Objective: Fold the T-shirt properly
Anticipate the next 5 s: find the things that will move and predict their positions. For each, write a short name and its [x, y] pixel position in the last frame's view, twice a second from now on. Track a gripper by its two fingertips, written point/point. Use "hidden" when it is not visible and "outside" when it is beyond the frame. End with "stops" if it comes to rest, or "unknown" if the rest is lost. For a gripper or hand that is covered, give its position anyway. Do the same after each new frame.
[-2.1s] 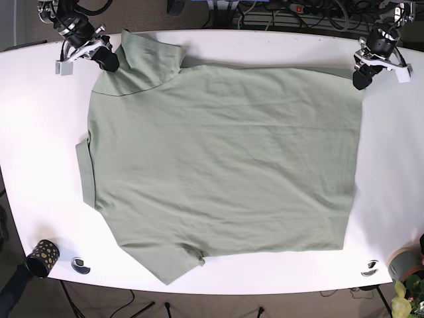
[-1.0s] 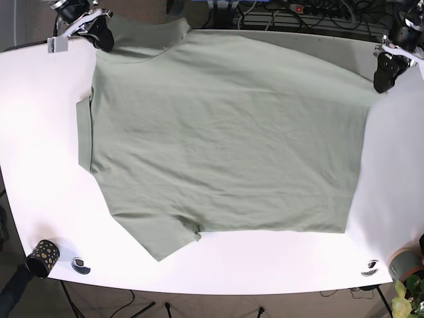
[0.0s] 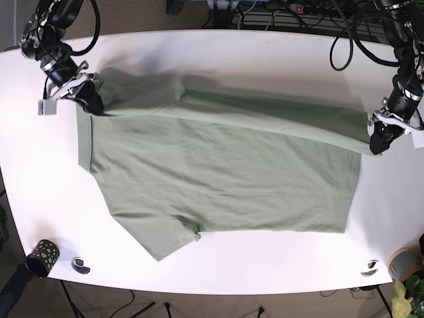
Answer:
sage green T-shirt: [217, 162] [217, 166] [217, 167] [218, 168] [219, 168] [219, 168] [220, 169] [222, 169] [229, 146] [231, 120] [232, 114]
robot's left gripper: [378, 148]/[377, 148] [371, 159]/[371, 160] [368, 165]/[367, 165] [370, 169]/[359, 168] [382, 154]/[354, 149] [379, 134]/[353, 128] [369, 135]/[344, 128] [361, 134]/[359, 133] [373, 106]/[372, 106] [385, 82]/[384, 81] [396, 81]/[373, 74]
robot's right gripper: [96, 114]/[96, 114] [102, 135]/[101, 135] [102, 151]/[102, 151] [103, 155]/[82, 153] [97, 116]/[76, 118] [102, 102]/[84, 103] [114, 105]/[99, 106] [105, 104]/[103, 104] [105, 80]/[103, 81] [98, 54]/[96, 54] [108, 55]/[84, 60]

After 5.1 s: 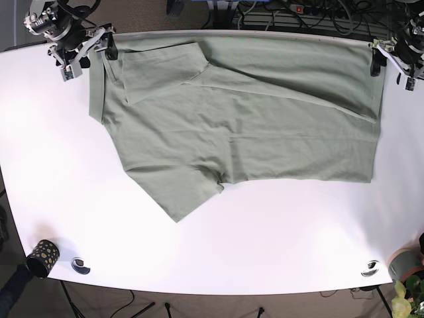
robot's left gripper: [399, 85]/[376, 77] [393, 101]/[368, 93] [372, 88]/[351, 80] [373, 86]/[352, 78] [372, 86]/[351, 79] [372, 86]/[351, 79] [372, 86]/[351, 79] [371, 86]/[350, 78] [370, 87]/[349, 79] [371, 86]/[351, 78] [374, 87]/[354, 79]
robot's right gripper: [111, 59]/[86, 64] [122, 63]/[97, 69] [143, 60]/[119, 67] [113, 67]/[88, 72] [122, 67]/[98, 72] [144, 61]/[121, 70] [142, 64]/[119, 70] [136, 64]/[123, 68] [132, 77]/[131, 77] [128, 95]/[127, 95] [126, 104]/[114, 107]

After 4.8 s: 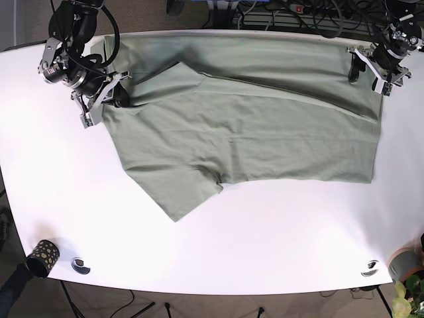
sage green T-shirt: [232, 113] [232, 113] [232, 113] [232, 113] [232, 113] [232, 113] [232, 113] [232, 113] [231, 113] [234, 108] [236, 104]
robot's left gripper: [374, 87]/[354, 79] [379, 89]/[358, 81] [387, 129]/[365, 122] [390, 139]/[368, 133] [390, 135]/[369, 130] [397, 156]/[370, 151] [392, 174]/[367, 176] [376, 180]/[352, 181] [362, 180]/[361, 180] [370, 193]/[369, 193] [373, 178]/[372, 178]
robot's right gripper: [124, 104]/[123, 104] [122, 104]/[103, 109] [116, 141]/[96, 147] [132, 176]/[113, 179] [136, 177]/[118, 178] [154, 176]/[140, 177] [147, 174]/[146, 174] [147, 174]/[146, 174] [143, 178]/[143, 178] [131, 188]/[130, 188] [116, 174]/[115, 174]

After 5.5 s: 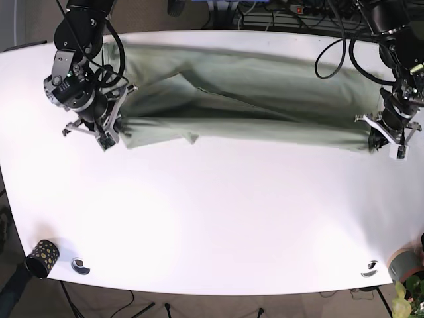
sage green T-shirt: [238, 99] [234, 95] [231, 93] [231, 93] [229, 97] [226, 106] [225, 110] stops
robot's left gripper: [376, 150]/[375, 150] [373, 126]/[372, 126] [379, 121]/[359, 114] [385, 140]/[358, 131] [370, 117]/[346, 109] [367, 124]/[344, 118] [389, 124]/[366, 122] [388, 121]/[361, 123] [374, 125]/[347, 125] [361, 124]/[348, 124] [352, 117]/[350, 117]
robot's right gripper: [115, 130]/[114, 131] [115, 91]/[114, 91] [130, 73]/[109, 80] [140, 96]/[119, 102] [138, 96]/[119, 100] [144, 129]/[126, 134] [132, 139]/[111, 147] [138, 118]/[117, 128] [142, 105]/[122, 113] stops

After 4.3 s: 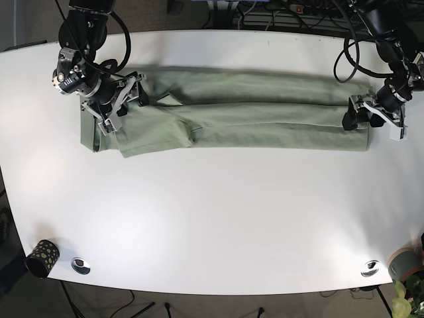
sage green T-shirt: [225, 110] [223, 110] [219, 110] [195, 110] [189, 109] stops
robot's left gripper: [373, 125]/[348, 127] [350, 123]/[348, 123] [343, 129]/[340, 128] [279, 133]/[277, 131] [256, 126]/[253, 125] [231, 131]/[213, 118] [268, 142]/[247, 129] [285, 117]/[277, 113] [280, 112]/[274, 109] stops
robot's right gripper: [143, 104]/[123, 112] [143, 105]/[123, 112] [144, 106]/[125, 113] [144, 106]/[125, 113] [144, 106]/[125, 113] [144, 106]/[125, 113] [136, 119]/[116, 126] [74, 128]/[59, 125] [87, 119]/[74, 114] [109, 119]/[97, 116] [113, 120]/[100, 117]

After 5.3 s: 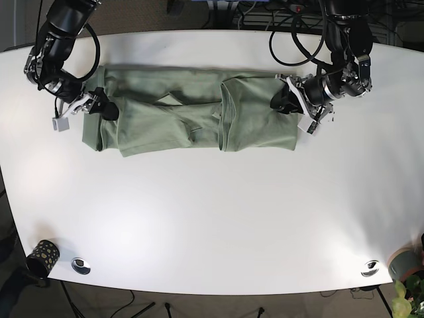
sage green T-shirt: [189, 109] [189, 110] [184, 115] [169, 118] [154, 121] [156, 122] [164, 122] [166, 121] [169, 124] stops
robot's left gripper: [282, 112]/[276, 108] [281, 111]/[276, 108] [283, 112]/[278, 109] [253, 119]/[248, 115] [216, 122]/[210, 118] [203, 115]/[198, 111] [206, 115]/[201, 110] [207, 114]/[202, 110] [221, 122]/[216, 118] [247, 132]/[241, 128] [258, 124]/[252, 120]
robot's right gripper: [114, 117]/[103, 114] [117, 115]/[108, 113] [98, 123]/[96, 124] [88, 135]/[85, 135] [107, 127]/[104, 128] [156, 134]/[153, 135] [182, 131]/[180, 132] [201, 124]/[184, 133] [203, 120]/[178, 135] [212, 116]/[187, 134] [216, 113]/[194, 137]

